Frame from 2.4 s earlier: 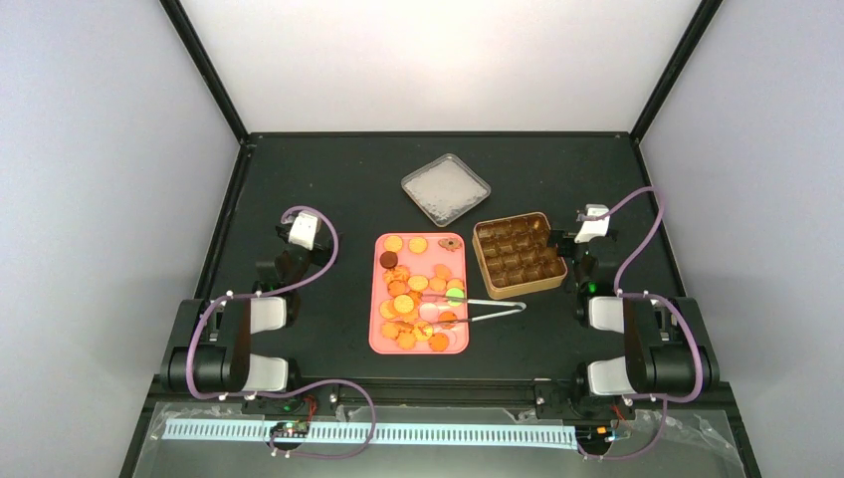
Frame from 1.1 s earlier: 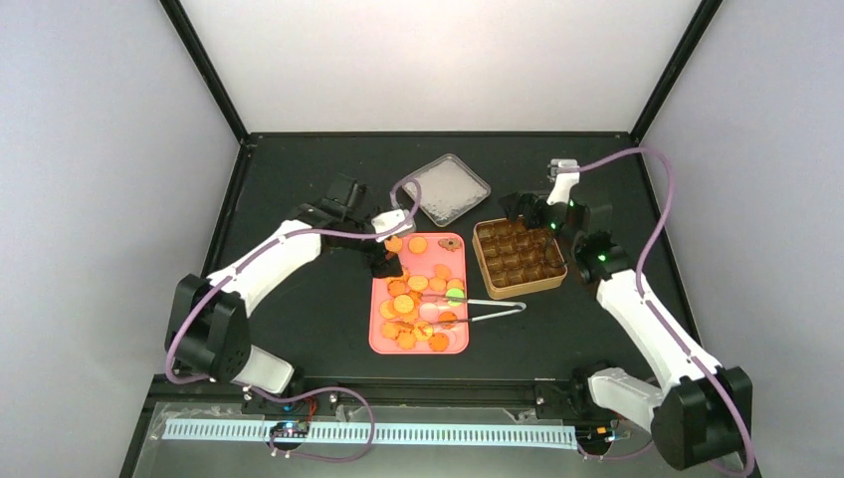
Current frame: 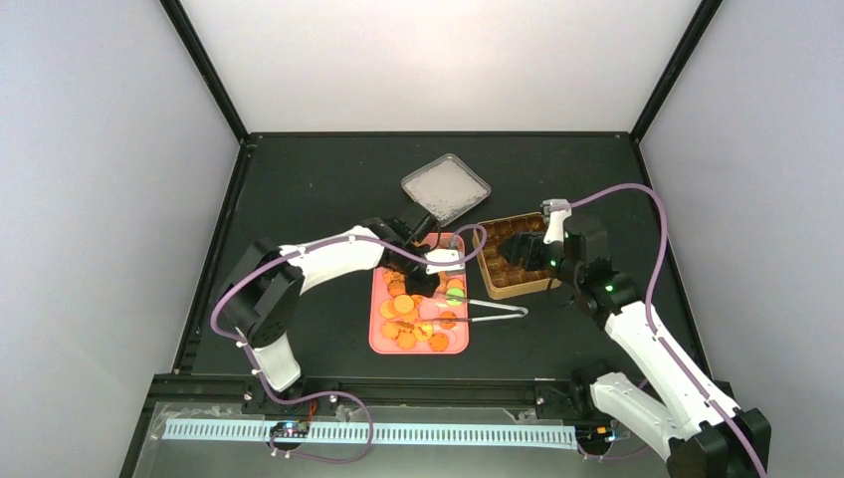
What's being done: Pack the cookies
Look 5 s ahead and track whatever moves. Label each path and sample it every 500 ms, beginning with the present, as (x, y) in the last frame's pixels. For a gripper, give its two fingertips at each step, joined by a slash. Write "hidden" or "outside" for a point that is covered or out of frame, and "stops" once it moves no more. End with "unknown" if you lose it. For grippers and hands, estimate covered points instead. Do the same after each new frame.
white-handled metal tongs: (470, 312) (473, 309) (474, 305) (455, 293) (442, 287) (439, 287) (439, 287) (441, 285) (439, 275) (429, 248) (428, 232)
left gripper: (417, 294)/(433, 293) (417, 299)/(431, 297) (416, 301)/(427, 299) (397, 294)/(407, 290) (386, 298)/(397, 294) (401, 287)/(416, 286) (411, 285)/(426, 285) (413, 285)/(425, 283) (412, 275)/(420, 271) (414, 251)/(422, 245) (418, 239)/(426, 231)
right gripper: (504, 261)/(500, 246) (506, 263)/(501, 247) (507, 263)/(502, 248) (503, 256)/(497, 242) (500, 255)/(494, 241) (500, 255)/(493, 242) (500, 255)/(493, 242) (501, 256)/(494, 242) (501, 258)/(493, 243) (483, 254)/(484, 233) (456, 244)/(471, 221)

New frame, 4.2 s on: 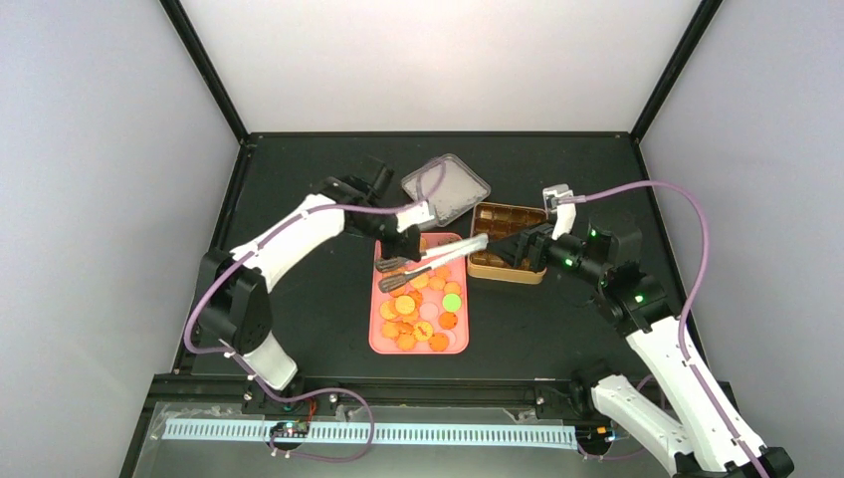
white-handled metal tongs: (430, 260) (429, 238) (428, 230) (426, 227) (424, 226) (422, 231) (421, 237) (421, 240) (421, 239) (424, 243) (423, 253)
left gripper: (411, 260)/(418, 256) (417, 244)/(425, 236) (418, 238)/(426, 230) (417, 234)/(425, 226) (417, 232)/(424, 224) (414, 238)/(421, 230) (411, 244)/(419, 236) (410, 247)/(418, 239) (407, 250)/(416, 237) (407, 251)/(411, 233) (369, 247)/(375, 235)
right gripper: (498, 260)/(488, 244) (471, 249)/(481, 225) (443, 241)/(458, 221) (428, 229)/(441, 214) (424, 223)/(433, 212) (421, 229)/(428, 220) (419, 235)/(427, 226) (419, 237)/(427, 229) (420, 238)/(427, 230) (423, 241)/(430, 233) (419, 252)/(428, 245)

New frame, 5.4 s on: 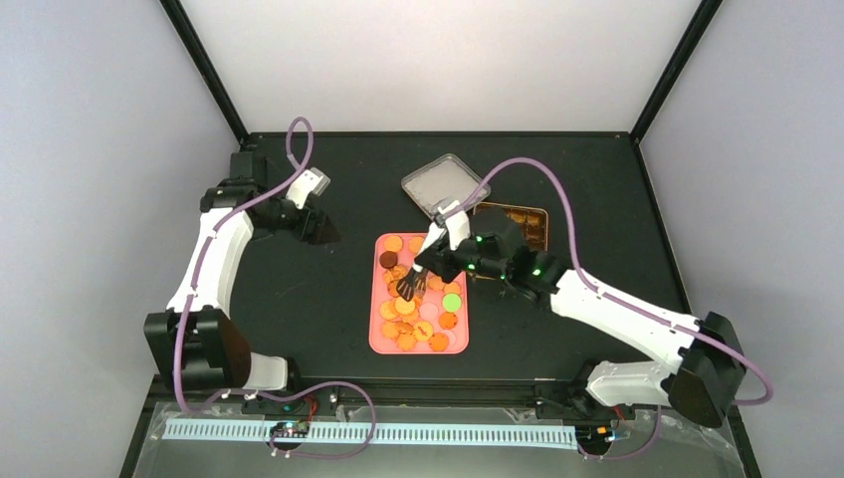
white-handled metal tongs: (422, 261) (414, 269) (427, 273) (443, 276) (450, 280) (453, 274) (471, 237) (490, 200) (487, 183) (486, 184) (485, 190)
green round cookie: (451, 302) (451, 302) (451, 302) (451, 302) (449, 303) (449, 295) (466, 256) (484, 218) (484, 198) (486, 199) (485, 207)
left gripper: (331, 243)/(340, 238) (328, 257)/(338, 252) (329, 258)/(338, 253) (329, 258)/(339, 253) (330, 259)/(339, 254) (330, 259)/(339, 254) (330, 261)/(340, 256) (331, 262)/(341, 257) (345, 266)/(356, 261) (361, 268)/(371, 263) (366, 266)/(376, 261)
right gripper: (415, 261)/(425, 256) (405, 269)/(415, 265) (420, 272)/(430, 270) (437, 274)/(448, 275) (446, 276)/(456, 277) (448, 268)/(458, 269) (467, 232)/(477, 234) (487, 197)/(497, 199) (478, 181)/(490, 183) (475, 182)/(489, 183) (474, 188)/(487, 189)

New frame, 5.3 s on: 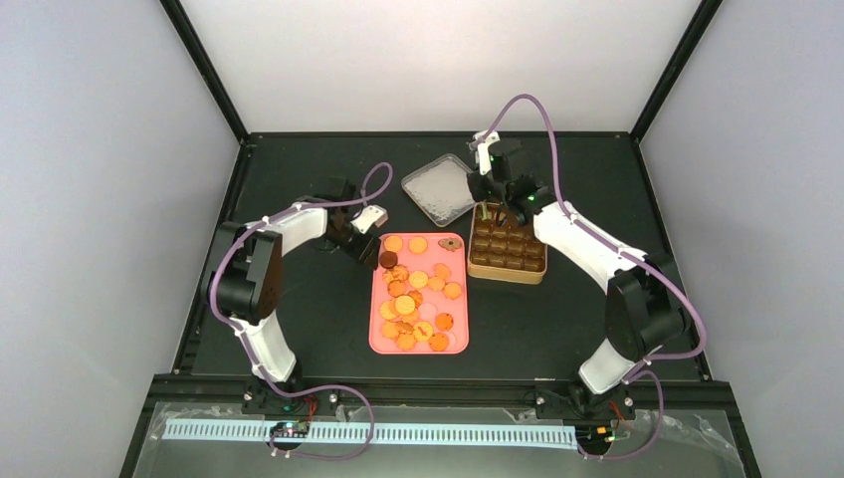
white-handled metal tongs: (484, 194) (485, 194) (493, 189) (496, 182) (495, 189) (494, 189) (494, 189) (492, 189) (487, 189) (482, 191) (499, 165)
left gripper: (369, 265)/(378, 260) (371, 265)/(378, 261) (369, 264)/(376, 260) (365, 263)/(372, 259) (352, 259)/(363, 252) (349, 262)/(360, 256) stops
right gripper: (473, 191)/(487, 193) (476, 190)/(489, 192) (486, 185)/(498, 186) (489, 181)/(501, 182) (488, 183)/(500, 185) (488, 184)/(500, 185) (489, 184)/(501, 185) (487, 184)/(499, 186) (484, 184)/(495, 187) (479, 184)/(490, 188) (495, 159)/(506, 162)

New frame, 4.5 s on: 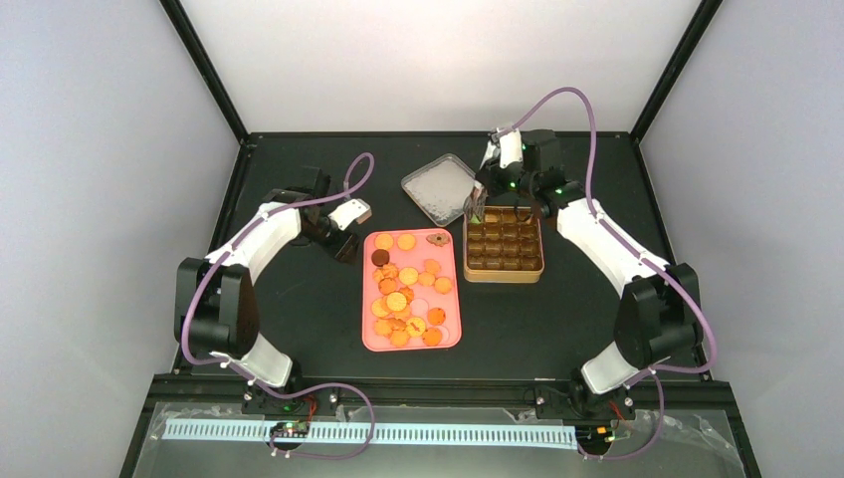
white-handled metal tongs: (481, 191) (500, 163) (509, 177) (509, 191) (488, 206) (467, 228) (445, 251) (436, 261) stops
gold compartment cookie tin: (504, 244) (504, 244) (504, 249) (502, 268) (501, 282) stops
green round cookie: (476, 218) (476, 218) (479, 222) (483, 235) (474, 253) hidden hidden hidden hidden hidden hidden
left gripper: (346, 264)/(356, 259) (344, 264)/(355, 259) (342, 264)/(352, 259) (342, 264)/(352, 259) (338, 273)/(348, 269) stops
right gripper: (479, 184)/(489, 188) (496, 158)/(506, 160) (504, 175)/(514, 177) (504, 192)/(514, 194) (481, 206)/(492, 207) (459, 228)/(471, 229) (438, 250)/(450, 252) (429, 260)/(441, 262) stops

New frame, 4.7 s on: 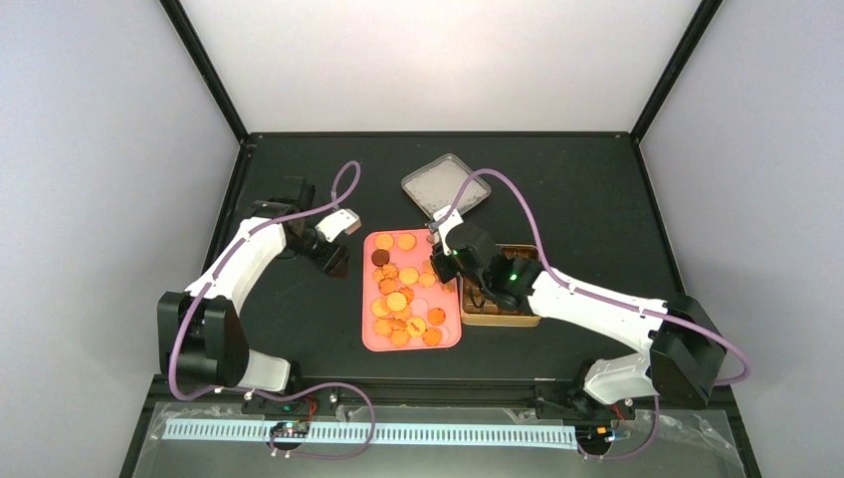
white-handled metal tongs: (439, 261) (442, 259) (444, 256) (466, 237) (481, 233) (493, 228) (488, 226) (487, 228) (489, 234) (470, 242) (431, 264)
orange round cookie: (447, 284) (446, 281) (444, 279) (463, 261) (478, 257) (491, 254) (491, 256) (490, 257) (487, 260) (487, 260) hidden
right gripper: (433, 261)/(444, 263) (436, 258)/(447, 259) (439, 255)/(450, 256) (461, 236)/(471, 237) (477, 229)/(488, 230) (490, 223)/(501, 224) (487, 221)/(497, 223) (486, 222)/(496, 223) (489, 223)/(500, 226) (473, 225)/(484, 230) (426, 240)/(436, 244)

